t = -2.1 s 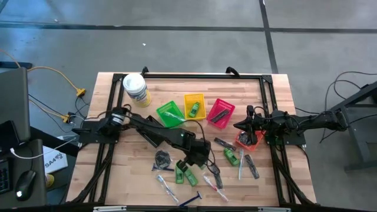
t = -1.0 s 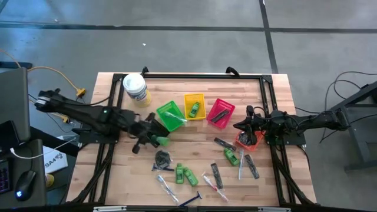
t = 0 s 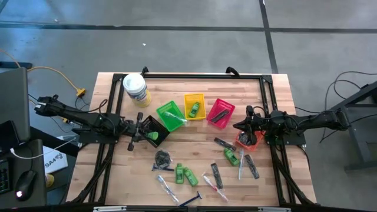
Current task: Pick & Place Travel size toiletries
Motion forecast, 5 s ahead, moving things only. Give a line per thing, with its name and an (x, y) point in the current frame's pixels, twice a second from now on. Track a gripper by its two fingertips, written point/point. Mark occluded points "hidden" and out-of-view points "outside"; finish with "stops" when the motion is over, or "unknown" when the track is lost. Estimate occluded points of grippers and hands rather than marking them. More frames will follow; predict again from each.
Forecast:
small green bottle: (151, 135) (155, 125) (167, 114) (190, 104) hidden hidden hidden hidden hidden (191, 108) (191, 108)
robot's left gripper: (154, 134)/(153, 138) (155, 126)/(155, 130) (166, 108)/(167, 112) (192, 95)/(190, 98) (199, 102)/(196, 105) (197, 103)/(194, 105) (197, 105)/(193, 107) (197, 105)/(194, 108) (197, 100)/(190, 105) (177, 97)/(174, 106) (156, 118)/(156, 120)

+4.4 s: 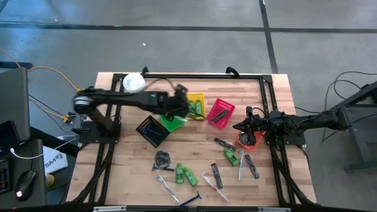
robot's left gripper: (185, 95)/(180, 104) (157, 118)/(157, 121) (148, 121)/(148, 121) (150, 123)/(150, 123) (152, 121)/(152, 121) (151, 116)/(151, 116) stops
robot's right gripper: (232, 127)/(232, 127) (233, 127)/(233, 127) (233, 126)/(233, 126) (233, 125)/(233, 125) (233, 124)/(233, 124) (233, 122)/(233, 121) (231, 123)/(231, 123) (231, 123)/(231, 123) (222, 125)/(222, 125) (216, 130)/(216, 130) (216, 130)/(216, 130)

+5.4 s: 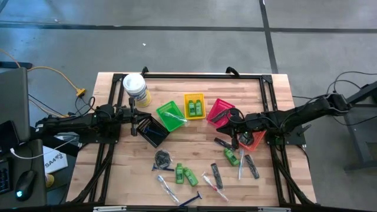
small green bottle: (231, 157) (231, 157) (231, 157) (231, 157) (231, 157) (231, 157) (231, 157) (231, 157) (222, 162) (217, 165) (217, 165)
wrapped light blue toothbrush: (241, 164) (241, 164) (241, 164) (241, 164) (241, 164) (241, 164) (241, 164) (241, 165) (241, 167) (238, 162) (232, 154)
robot's right gripper: (216, 130)/(216, 130) (221, 147)/(221, 147) (236, 171)/(236, 171) (242, 178)/(243, 177) (234, 174)/(238, 168) (238, 180)/(242, 175) (238, 170)/(243, 165) (239, 172)/(244, 167) (241, 170)/(241, 169) (235, 163)/(235, 163) (230, 156)/(230, 155)

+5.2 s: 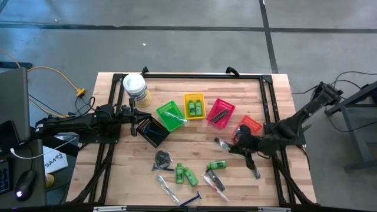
wrapped light blue toothbrush: (230, 151) (227, 135) (234, 125) (237, 124) (234, 122) (214, 121) (190, 118) (173, 115) (170, 114) (166, 114) (165, 114)
robot's right gripper: (228, 151)/(228, 150) (223, 138)/(223, 137) (233, 124)/(233, 123) (236, 125)/(236, 124) (234, 123)/(233, 122) (212, 122)/(212, 122) (185, 121)/(185, 120) (172, 114)/(172, 113) (168, 117)/(168, 116) (166, 115)/(167, 115) (163, 112)/(163, 111)

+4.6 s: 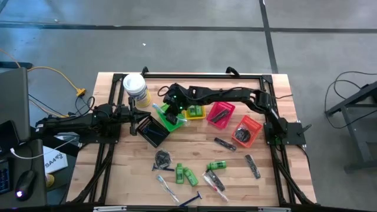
robot's right gripper: (164, 114)/(165, 114) (163, 112)/(163, 111) (164, 113)/(164, 112) (165, 117)/(165, 114) (164, 115)/(166, 108) (193, 113)/(192, 113) (240, 117)/(240, 117) (248, 121)/(248, 121) (243, 126)/(243, 126) (238, 129)/(238, 129) (238, 129)/(238, 129)

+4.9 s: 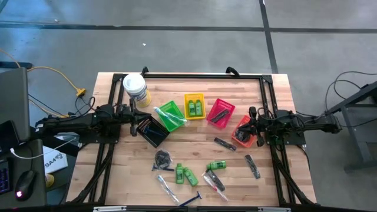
dark blue razor: (163, 168) hidden hidden hidden hidden hidden hidden hidden hidden (151, 137) (147, 135)
robot's left gripper: (151, 114)/(151, 114) (154, 129)/(154, 129) (169, 159)/(169, 159) (171, 170)/(171, 171) (173, 168)/(172, 174) (172, 169)/(172, 174) (172, 179)/(172, 180) (169, 174)/(169, 175) (161, 159)/(161, 160) (154, 137)/(153, 138) (140, 125)/(140, 126)
robot's right gripper: (238, 129)/(238, 129) (238, 129)/(238, 128) (239, 132)/(239, 132) (239, 135)/(239, 135) stops

